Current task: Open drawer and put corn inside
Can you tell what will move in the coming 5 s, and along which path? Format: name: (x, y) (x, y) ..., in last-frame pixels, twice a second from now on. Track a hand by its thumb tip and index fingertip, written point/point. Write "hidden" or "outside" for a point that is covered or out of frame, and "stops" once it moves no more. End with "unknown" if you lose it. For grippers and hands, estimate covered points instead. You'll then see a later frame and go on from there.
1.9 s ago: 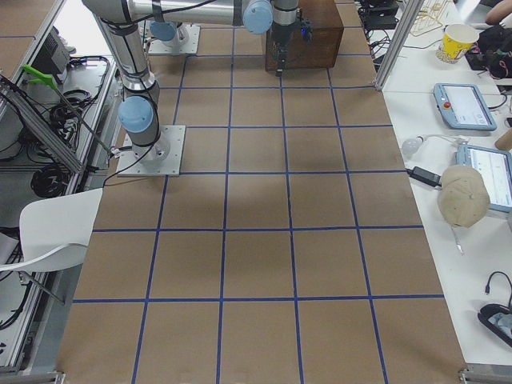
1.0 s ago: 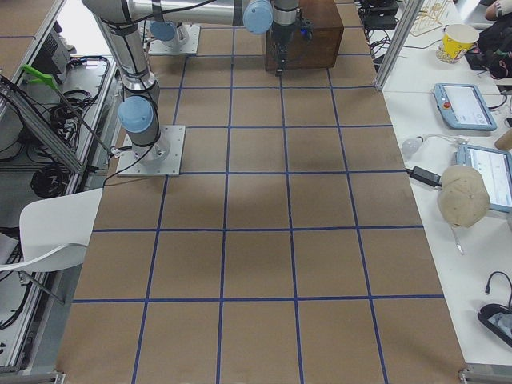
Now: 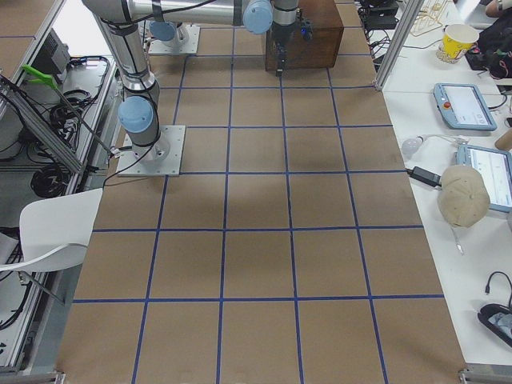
green-handled reacher tool: (69, 106) (69, 106) (69, 106) (69, 106) (69, 106) (69, 106) (69, 106) (69, 106) (69, 98) (70, 88) (60, 69)
human hand on the left: outside outside outside outside outside outside outside (74, 25)/(70, 28) (62, 26)/(56, 30) (48, 28)/(41, 32) (37, 29)/(30, 34)

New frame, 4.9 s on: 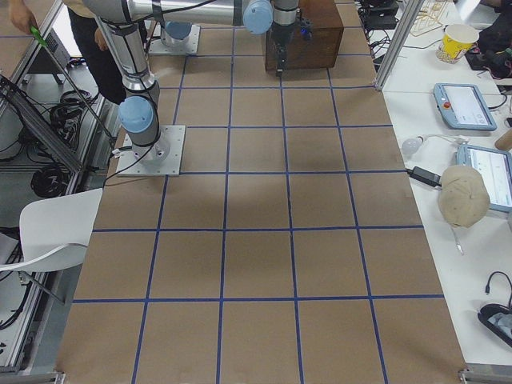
green-handled reacher tool: (70, 81) (22, 27) hidden hidden hidden hidden hidden hidden hidden hidden hidden
human hand on the left: (37, 29)/(30, 34) outside outside (94, 72)/(90, 75) (89, 73)/(85, 77) (83, 75)/(78, 79) (83, 93)/(79, 97) (86, 114)/(82, 119) (76, 125)/(72, 130) (65, 129)/(60, 133) outside

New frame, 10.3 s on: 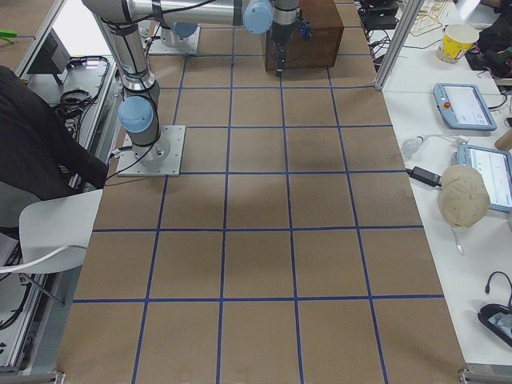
green-handled reacher tool: (3, 34) (3, 34) (3, 34) (3, 34) (2, 33) (2, 31) (4, 22) (5, 12) (6, 6) stops

